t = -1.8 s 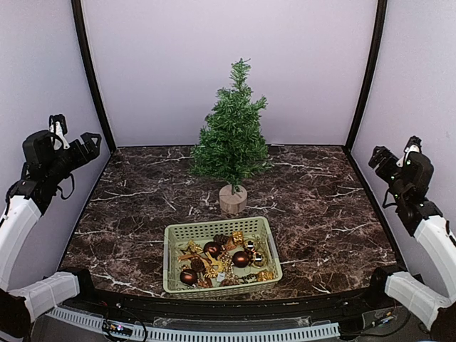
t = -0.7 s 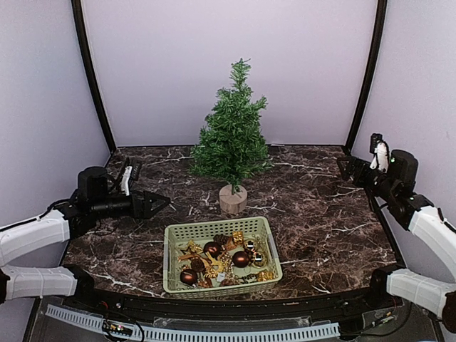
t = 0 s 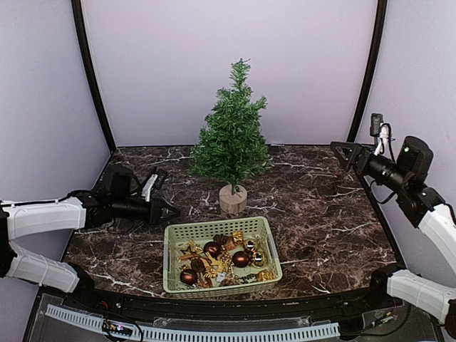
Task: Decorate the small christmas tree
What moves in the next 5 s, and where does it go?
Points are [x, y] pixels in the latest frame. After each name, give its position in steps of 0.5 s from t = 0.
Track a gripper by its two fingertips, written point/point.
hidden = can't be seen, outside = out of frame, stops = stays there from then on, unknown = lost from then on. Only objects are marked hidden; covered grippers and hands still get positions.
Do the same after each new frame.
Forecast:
thin wire string lights: [254, 255] [205, 198] [196, 181] [189, 170] [190, 166] [210, 164] [239, 159] [259, 145] [276, 137] [278, 138] [273, 133]
left gripper: [180, 212]/[179, 211] [188, 169]/[187, 168] [191, 146]/[191, 143] [191, 132]/[191, 128] [191, 128]/[191, 124] [196, 144]/[194, 137] [202, 187]/[200, 180] [212, 238]/[211, 235] [223, 255]/[222, 252] [219, 266]/[219, 262] [207, 274]/[208, 271]
right gripper: [331, 145]/[338, 143] [316, 135]/[329, 129] [263, 150]/[275, 134] [228, 157]/[241, 141] [224, 151]/[229, 145] [249, 140]/[251, 137] [290, 125]/[293, 121] [314, 114]/[318, 110] [319, 113]/[322, 109] [329, 108]/[333, 105] [337, 104]/[341, 100]

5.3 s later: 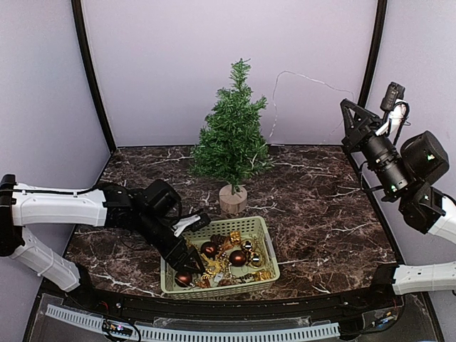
thin wire string lights: [274, 127] [281, 125] [285, 136] [277, 163] [255, 195] [246, 210] [247, 207] [248, 201] [260, 179] [271, 164] [273, 163]
left gripper: [203, 273]/[204, 270] [200, 268]/[201, 266] [200, 258]/[200, 256] [206, 230]/[206, 228] [215, 199]/[215, 196] [223, 184]/[223, 181] [231, 177]/[231, 174] [237, 182]/[236, 178] [222, 209]/[222, 206] [208, 231]/[207, 228] [206, 236]/[206, 233]
right gripper: [341, 103]/[345, 100] [343, 105]/[347, 102] [345, 121]/[348, 118] [346, 163]/[349, 161] [347, 184]/[358, 182] [306, 163]/[319, 158] [257, 175]/[264, 163] [247, 182]/[251, 173] [279, 153]/[280, 149] [306, 133]/[308, 128] [313, 127]/[316, 122]

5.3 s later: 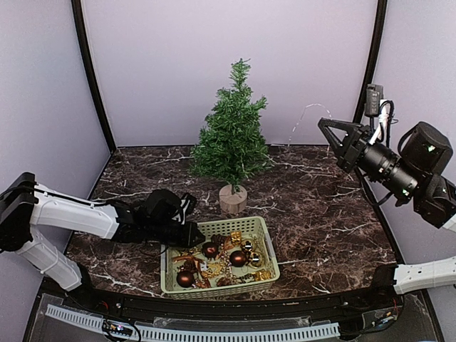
thin wire string lights: [274, 162] [282, 163] [285, 163] [278, 183] [271, 182] [267, 181] [252, 193] [247, 188] [249, 182] [246, 167] [246, 162]
left gripper: [205, 239]/[204, 237] [189, 205]/[189, 203] [191, 181]/[191, 178] [199, 170]/[199, 168] [199, 179]/[199, 176] [197, 183]/[197, 181] [188, 164]/[188, 161] [183, 150]/[183, 147] [190, 160]/[190, 158] [200, 171]/[200, 169] [201, 169]/[201, 167]
right gripper: [318, 124]/[321, 119] [343, 118]/[346, 113] [366, 116]/[369, 112] [349, 159]/[352, 157] [313, 189]/[320, 184] [305, 186]/[306, 182] [294, 236]/[295, 233] [290, 252]/[289, 249] [281, 205]/[282, 202] [251, 172]/[252, 169] [248, 162]/[250, 159]

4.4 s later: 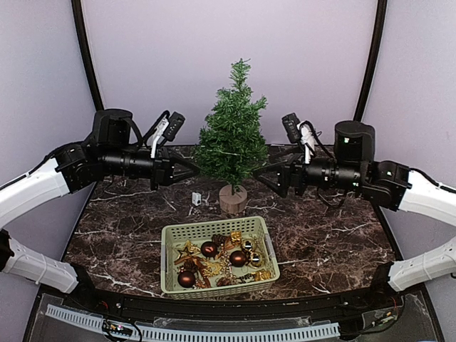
thin wire string lights: [246, 167] [246, 164] [248, 153] [258, 157] [258, 164] [258, 172] [258, 176] [257, 175] [257, 174] [259, 178] [263, 178]
left gripper: [199, 172]/[199, 170] [201, 170]/[201, 168] [200, 164]/[200, 162] [211, 169]/[211, 167] [213, 170]/[213, 168] [214, 171]/[214, 169] [215, 171]/[215, 169] [212, 170]/[212, 167] [212, 170]/[212, 167] [215, 173]/[215, 171] [217, 176]/[214, 173]
right gripper: [252, 174]/[253, 171] [248, 164]/[249, 161] [249, 153]/[251, 151] [276, 156]/[278, 153] [278, 168]/[280, 166] [279, 181]/[281, 179] [278, 186]/[280, 184] [272, 184]/[274, 181] [274, 184]/[276, 181] [279, 189]/[281, 186] [286, 188]/[288, 186]

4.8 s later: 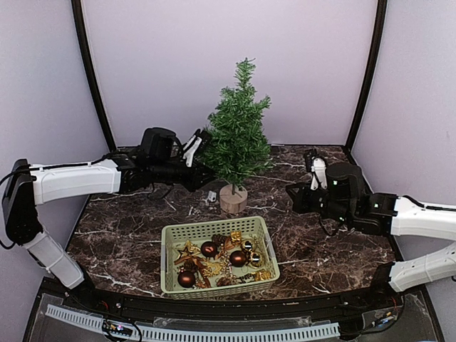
thin wire string lights: [262, 177] [263, 178] [264, 179] [264, 179] [265, 177] [265, 173] [262, 177] [259, 172] [255, 167] [251, 165] [247, 166]
left gripper: [217, 175]/[217, 173] [215, 177]/[208, 171] [217, 179]/[207, 172] [222, 177]/[211, 170] [218, 174]/[217, 172] [215, 172]/[215, 170] [210, 170]/[210, 168] [207, 167]/[206, 165] [204, 163]/[203, 161] [200, 160]/[200, 158] [198, 156]/[197, 155]
right gripper: [285, 188]/[287, 186] [287, 188]/[289, 186] [289, 188]/[291, 186] [289, 187]/[291, 185] [292, 184]/[294, 182] [300, 182]/[303, 180] [297, 189]/[299, 187] [293, 179]/[295, 177] [288, 169]/[290, 167] [280, 165]/[282, 163] [267, 171]/[269, 168]

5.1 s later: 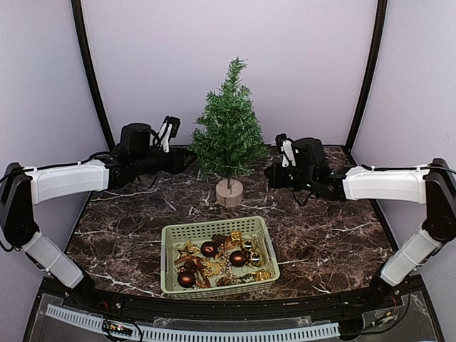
thin wire string lights: [246, 166] [246, 166] [246, 165] [246, 163] [244, 165] [239, 160] stops
left gripper: [197, 155]/[196, 153] [203, 169]/[194, 165] [209, 174]/[197, 168] [205, 174]/[204, 172] [196, 169]/[195, 168] [188, 164]/[188, 163] [190, 162]/[183, 158] [196, 151]/[182, 144] [220, 156]/[207, 148] [223, 155]/[212, 148] [225, 152]/[214, 146]
right gripper: [264, 172]/[266, 170] [264, 173]/[266, 171] [267, 169]/[269, 167] [271, 166]/[274, 164] [270, 170]/[272, 168] [269, 164]/[271, 162] [262, 159]/[264, 157] [259, 157]/[261, 155] [259, 157]/[261, 155] [259, 157]/[261, 155] [256, 158]/[258, 156]

